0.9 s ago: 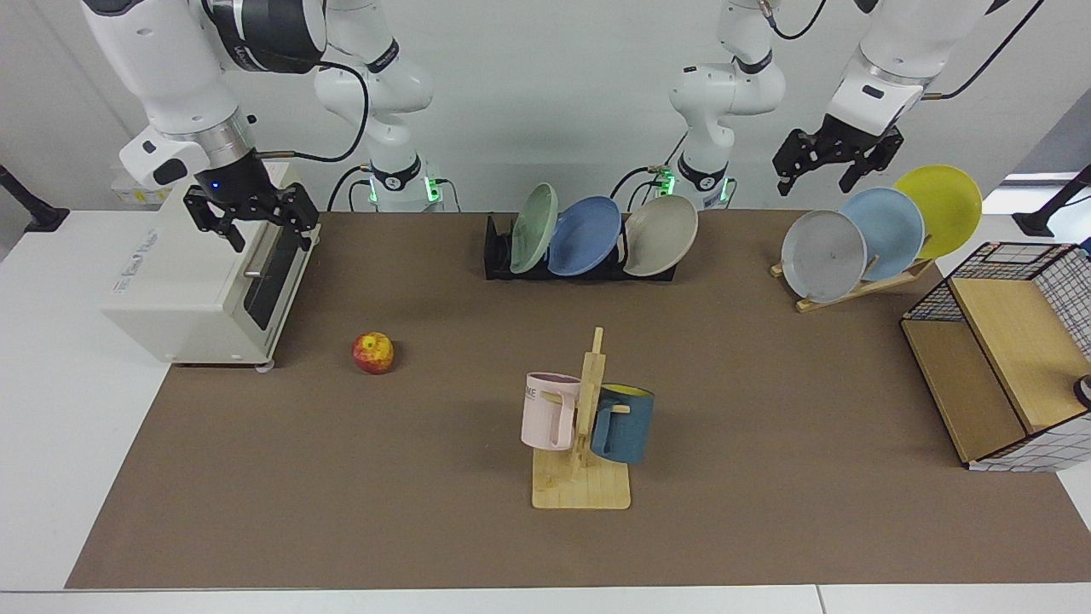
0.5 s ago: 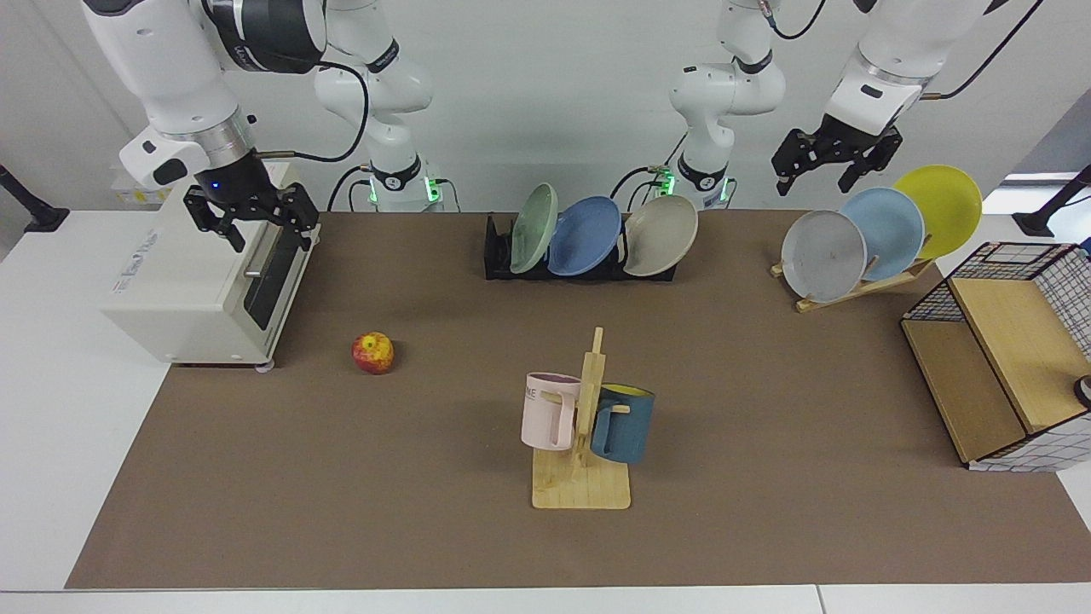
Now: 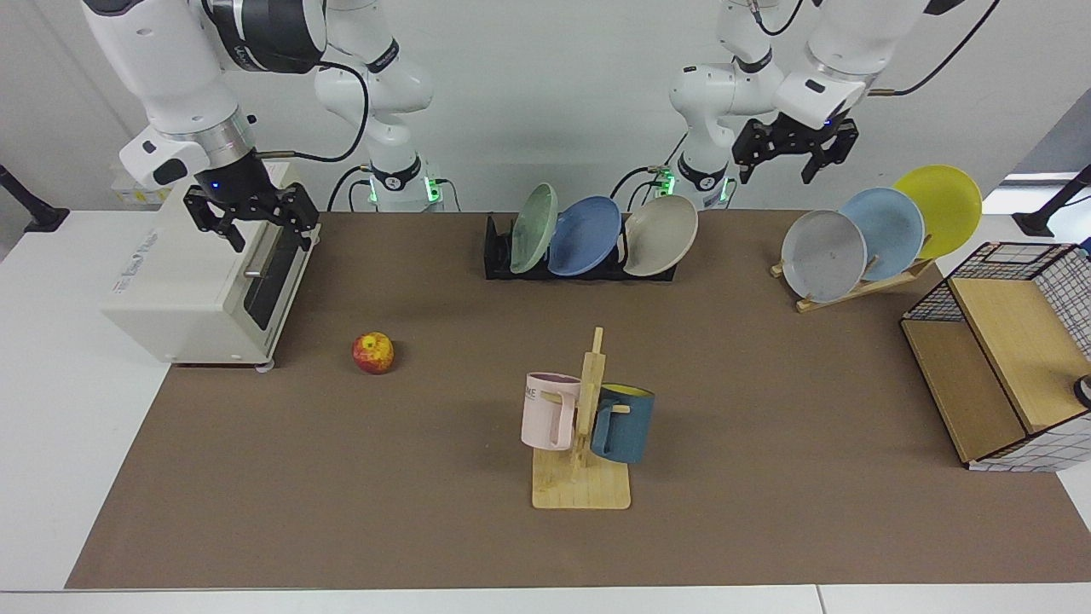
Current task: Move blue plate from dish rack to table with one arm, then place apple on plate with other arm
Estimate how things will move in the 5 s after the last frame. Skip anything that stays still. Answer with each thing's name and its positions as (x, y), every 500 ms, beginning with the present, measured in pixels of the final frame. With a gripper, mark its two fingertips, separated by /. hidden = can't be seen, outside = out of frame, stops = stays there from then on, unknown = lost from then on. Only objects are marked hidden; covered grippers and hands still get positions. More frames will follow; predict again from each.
blue plate: (583, 235) (583, 235) (583, 235) (583, 235) (596, 224) (626, 238) (662, 276) (655, 290) (629, 323) (569, 333) (569, 333)
robot's left gripper: (751, 182)/(809, 181) (632, 191)/(682, 196) (598, 227)/(640, 230) (605, 233)/(623, 235) (623, 217)/(627, 217) (662, 225)/(666, 225) (705, 275)/(709, 276) (675, 327)/(679, 329) (629, 334)/(633, 336) (608, 334)/(620, 340) (617, 332)/(657, 347)
robot's right gripper: (246, 251)/(307, 250) (246, 251)/(307, 250) (246, 251)/(307, 250) (246, 251)/(307, 250) (249, 251)/(311, 249) (271, 273)/(332, 269) (290, 310)/(347, 303) (324, 341)/(373, 333) (350, 350)/(398, 339) (352, 363)/(398, 352) (357, 364)/(393, 355)

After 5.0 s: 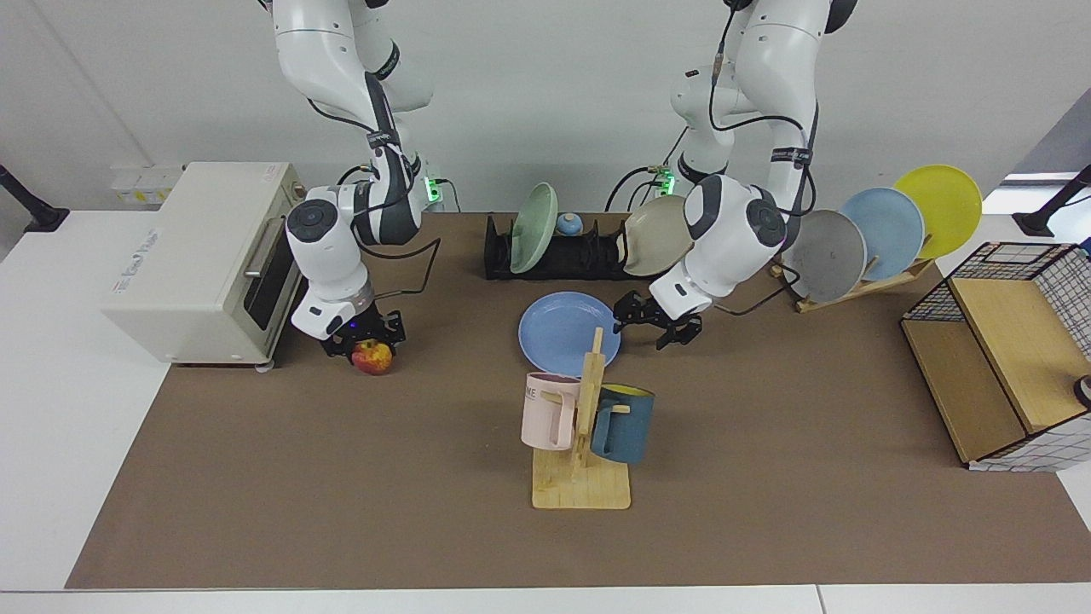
red-yellow apple: (373, 353) (423, 336) (510, 321) (566, 313) (572, 324) stops
robot's left gripper: (615, 332)/(655, 347) (668, 283)/(719, 291) (724, 215)/(782, 214) (763, 207)/(821, 202) (817, 209)/(872, 198) (814, 209)/(870, 199) (812, 209)/(868, 199) (804, 207)/(861, 198) (805, 206)/(861, 197) (797, 201)/(854, 198) (806, 204)/(865, 203)
robot's right gripper: (357, 364)/(393, 355) (396, 346)/(436, 341) (506, 320)/(545, 315) (564, 331)/(600, 326) (558, 336)/(594, 332) (552, 334)/(596, 331) (480, 333)/(531, 333) (347, 300)/(402, 290) (279, 264)/(337, 258) (278, 275)/(338, 268) (269, 257)/(330, 251)

